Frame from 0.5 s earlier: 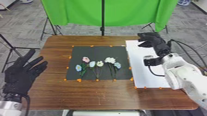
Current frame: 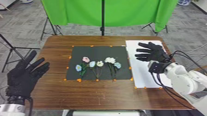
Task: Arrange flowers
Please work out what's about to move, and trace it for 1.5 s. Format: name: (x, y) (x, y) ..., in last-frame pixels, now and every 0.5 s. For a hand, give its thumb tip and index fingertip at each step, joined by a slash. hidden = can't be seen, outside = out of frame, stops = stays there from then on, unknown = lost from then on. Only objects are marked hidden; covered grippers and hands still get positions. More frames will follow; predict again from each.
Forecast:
right hand: (150, 43)/(139, 44) (149, 46)/(138, 47) stops

